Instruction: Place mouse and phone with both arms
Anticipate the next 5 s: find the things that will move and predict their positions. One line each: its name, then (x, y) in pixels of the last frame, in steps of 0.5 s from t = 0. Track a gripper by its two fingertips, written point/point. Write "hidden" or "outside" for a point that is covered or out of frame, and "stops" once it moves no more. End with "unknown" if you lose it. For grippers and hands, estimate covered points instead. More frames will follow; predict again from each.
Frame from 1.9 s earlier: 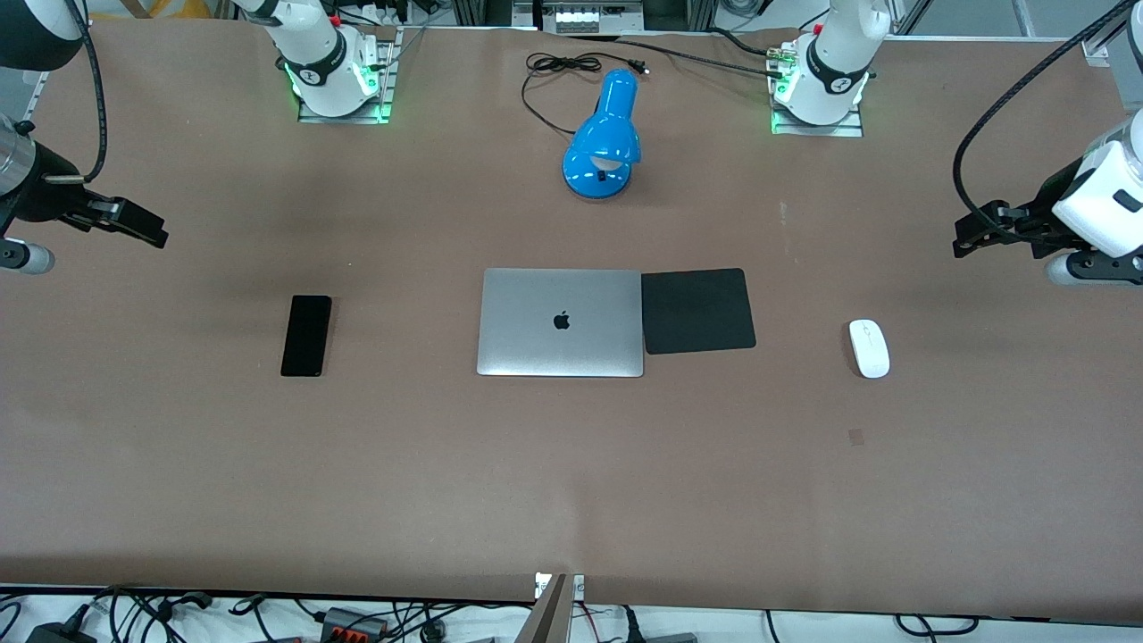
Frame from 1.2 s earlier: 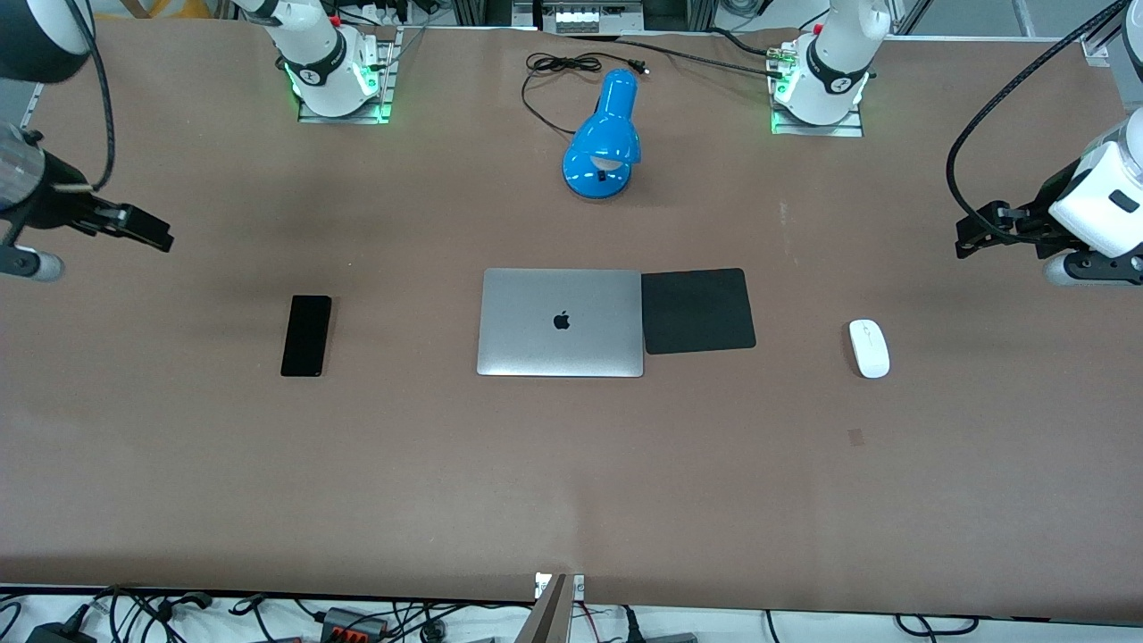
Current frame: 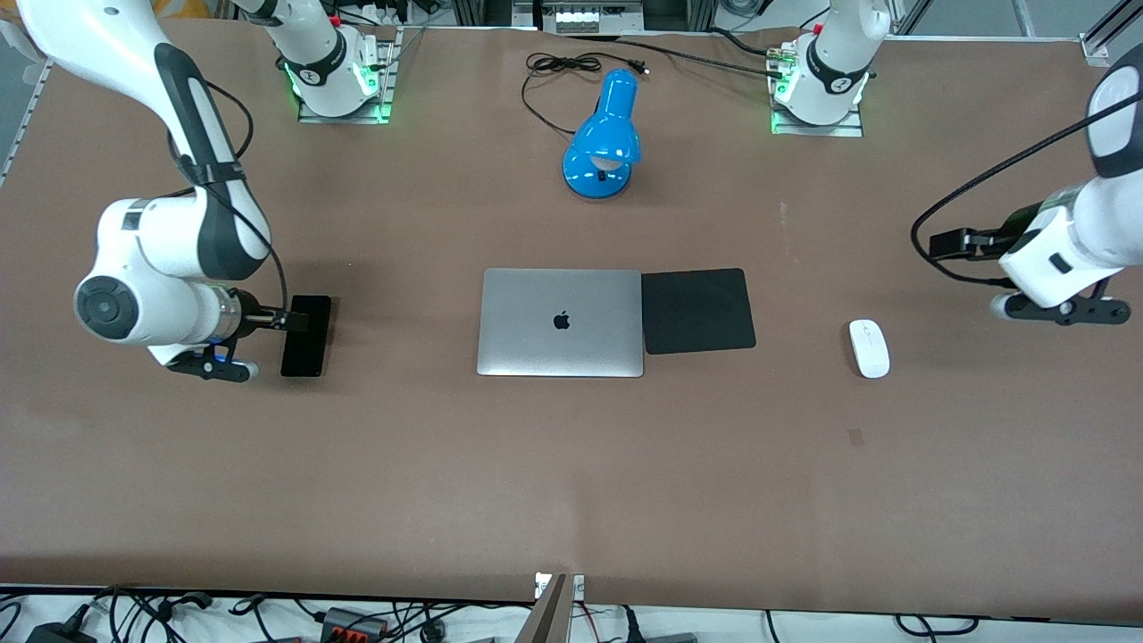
black smartphone: (305, 336) (305, 336) (305, 336) (305, 336) (305, 336) (305, 336) (312, 339) (361, 341) (426, 334) stops
white computer mouse: (870, 348) (870, 348) (870, 348) (870, 348) (870, 348) (870, 348) (870, 348) (871, 346) (878, 343) (805, 331) (728, 314)
robot's left gripper: (933, 255)/(999, 258) (899, 330)/(956, 332) (870, 349)/(921, 350) (846, 358)/(891, 358) (851, 360)/(886, 359) (853, 359)/(882, 358) (853, 359)/(882, 358) (855, 356)/(884, 356) (859, 354)/(892, 357) (781, 342)/(815, 347) (710, 324)/(743, 325)
robot's right gripper: (253, 311)/(301, 319) (277, 312)/(322, 319) (284, 312)/(329, 318) (280, 313)/(324, 319) (283, 318)/(326, 325) (284, 319)/(327, 325) (290, 324)/(326, 329) (354, 326)/(391, 328) (411, 319)/(448, 320) (404, 323)/(447, 326) (325, 354)/(375, 365)

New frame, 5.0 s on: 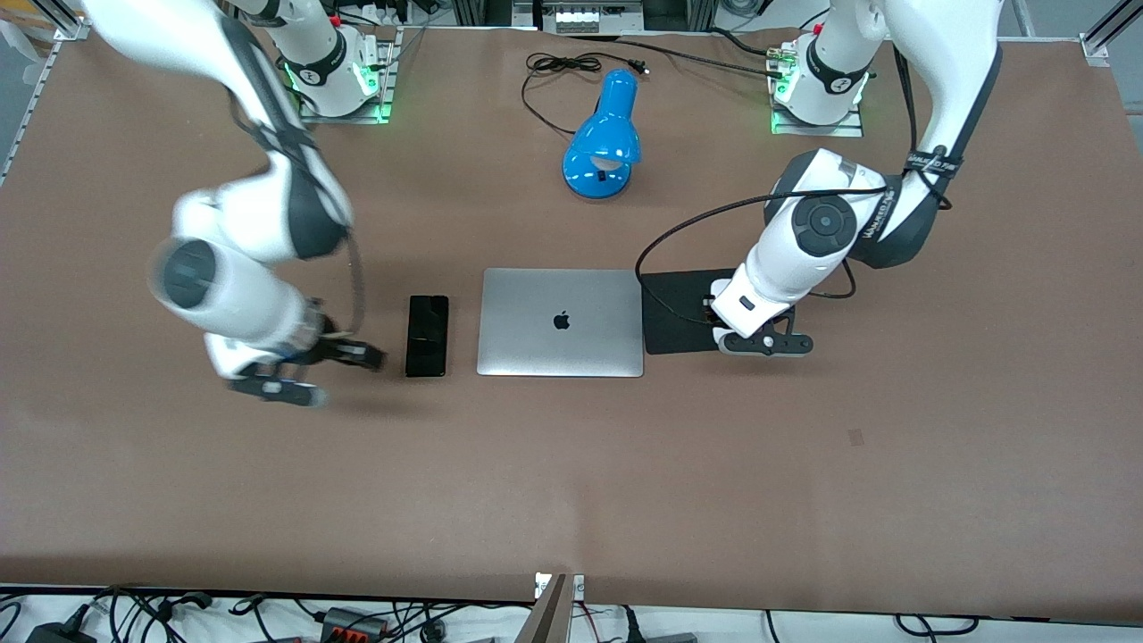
white computer mouse: (729, 314) (702, 306) (689, 304) (693, 310) stops
robot's left gripper: (710, 324)/(743, 325) (679, 311)/(709, 310) (670, 316)/(698, 315) (678, 321)/(706, 321) (679, 320)/(717, 320) (685, 315)/(731, 314) (734, 299)/(791, 304) (853, 282)/(919, 287) (942, 246)/(1011, 250) (945, 220)/(1015, 220) (950, 211)/(1020, 211)
robot's right gripper: (328, 354)/(377, 365) (206, 298)/(260, 314) (154, 273)/(214, 282) (113, 284)/(179, 294) (104, 247)/(172, 257) (110, 254)/(177, 263) stops

